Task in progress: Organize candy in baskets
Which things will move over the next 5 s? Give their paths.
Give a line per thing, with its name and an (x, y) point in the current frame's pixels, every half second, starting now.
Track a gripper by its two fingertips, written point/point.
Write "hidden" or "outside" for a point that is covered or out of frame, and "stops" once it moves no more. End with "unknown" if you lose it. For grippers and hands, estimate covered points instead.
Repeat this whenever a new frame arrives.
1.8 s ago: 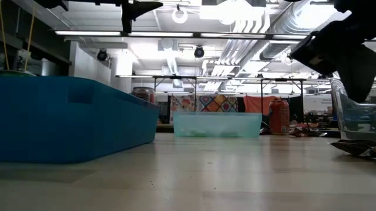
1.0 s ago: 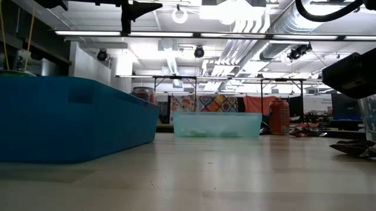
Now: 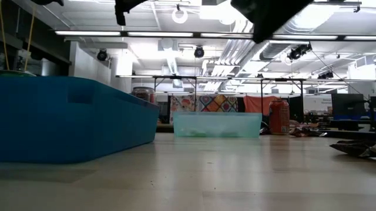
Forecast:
orange candy packet: hidden hidden hidden hidden (338, 128) (210, 21) hidden hidden hidden hidden hidden
robot's left gripper: outside outside outside outside outside outside outside outside outside (110, 64)/(120, 60) (72, 112)/(87, 111)
robot's right gripper: (259, 42)/(259, 42) outside/(375, 28) outside outside outside (188, 19)/(188, 19) (118, 62)/(120, 64) (163, 25)/(167, 37) (254, 31)/(257, 34) (277, 34)/(282, 36) (272, 32)/(279, 35)

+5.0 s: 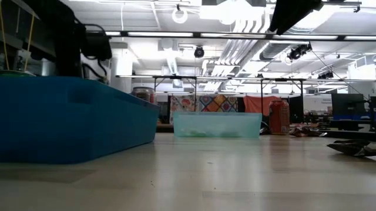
red-brown wrapped candy: (300, 132) (300, 132) (300, 132) (300, 132) (300, 132) (300, 132) (300, 132) (299, 132) (298, 132) (284, 116) (243, 80)
robot's left gripper: (72, 112)/(87, 111) (73, 132)/(87, 131) (116, 101)/(117, 101) (106, 28)/(106, 28) (58, 71)/(54, 62) (113, 36)/(112, 14) (129, 23)/(133, 6) (141, 24)/(149, 12) (146, 41)/(154, 31) (143, 27)/(149, 19) (155, 20)/(157, 7)
robot's right gripper: (272, 32)/(279, 35) (272, 31)/(278, 35) (272, 32)/(278, 34) (273, 32)/(277, 34) (271, 31)/(276, 34) (277, 43)/(288, 46) (291, 104)/(306, 106) (294, 124)/(307, 127) (291, 134)/(303, 137) (296, 129)/(297, 130) (234, 77)/(234, 77)

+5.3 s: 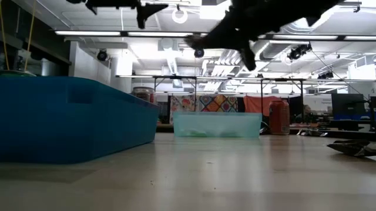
orange-brown candy bar: hidden hidden hidden hidden hidden hidden hidden hidden (148, 62) (134, 43) hidden
robot's left gripper: (168, 3)/outside outside outside (94, 76)/(109, 75) (84, 112)/(99, 114) (78, 121)/(92, 122) (81, 126)/(91, 126) (105, 118)/(105, 118) (154, 61)/(154, 61) (101, 34)/(101, 34) (74, 94)/(72, 91)
robot's right gripper: (199, 45)/(199, 45) (129, 56)/(132, 60) (147, 41)/(158, 52) (243, 49)/(251, 58) (247, 70)/(258, 78) (262, 86)/(272, 89) (265, 87)/(275, 90) (265, 77)/(274, 81) (271, 45)/(278, 52) (263, 39)/(269, 49) outside/(248, 16)

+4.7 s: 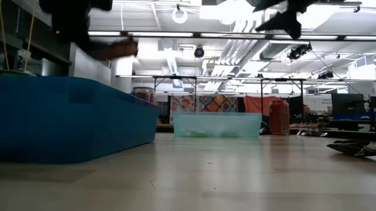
dark brown candy packet: (352, 148) (352, 148) (352, 148) (352, 148) (352, 148) (352, 146) (327, 129) (324, 21) hidden hidden hidden
robot's left gripper: (91, 52)/(91, 52) (77, 89)/(73, 84) (144, 8)/outside (149, 10)/outside (143, 23)/(147, 6) (141, 28)/(143, 12) (143, 26)/(147, 10) (146, 19)/(152, 2) stops
robot's right gripper: (252, 14)/(255, 30) outside/(245, 8) (249, 3)/(256, 18) (260, 27)/(267, 43) (339, 117)/(358, 118) (332, 153)/(357, 149) (305, 134)/(306, 134) (339, 19)/(339, 20) outside outside (284, 55)/(302, 58)

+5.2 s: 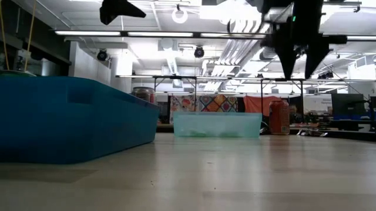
silver wrapped candy: (314, 133) (314, 133) (314, 133) (314, 133) (314, 133) (314, 133) (314, 133) (312, 134) (310, 135) (297, 135) (297, 135)
robot's left gripper: (145, 15)/outside (141, 16)/(145, 3) (146, 44)/(153, 36) (148, 62)/(154, 55) (145, 64)/(152, 58) stops
robot's right gripper: (289, 81)/(307, 79) (293, 102)/(311, 101) (308, 117)/(326, 118) (312, 121)/(324, 125) (311, 123)/(319, 125) (319, 127)/(319, 127) (319, 129)/(319, 129) (313, 134)/(313, 134) (317, 134)/(317, 134) (295, 123)/(295, 123) (276, 102)/(280, 103)

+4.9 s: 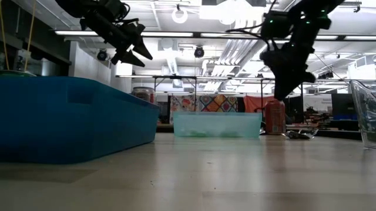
silver wrapped candy: (297, 135) (297, 135) (294, 128) (288, 111) hidden hidden hidden hidden hidden hidden hidden
robot's left gripper: (145, 65)/(152, 58) (145, 63)/(152, 56) (144, 61)/(151, 54) (151, 50)/(157, 42) (158, 36)/(162, 26) (158, 36)/(162, 25) (151, 45)/(158, 37) (103, 107)/(117, 107) (101, 131)/(115, 130) (113, 120)/(114, 120) (137, 45)/(137, 45)
robot's right gripper: (277, 99)/(279, 100) (294, 126)/(289, 125) (301, 140)/(293, 137) (289, 122)/(288, 122) (318, 32)/(318, 33) outside (361, 37)/(361, 59) (296, 57)/(302, 69) (283, 55)/(290, 67) (283, 55)/(289, 67) (247, 31)/(253, 45)

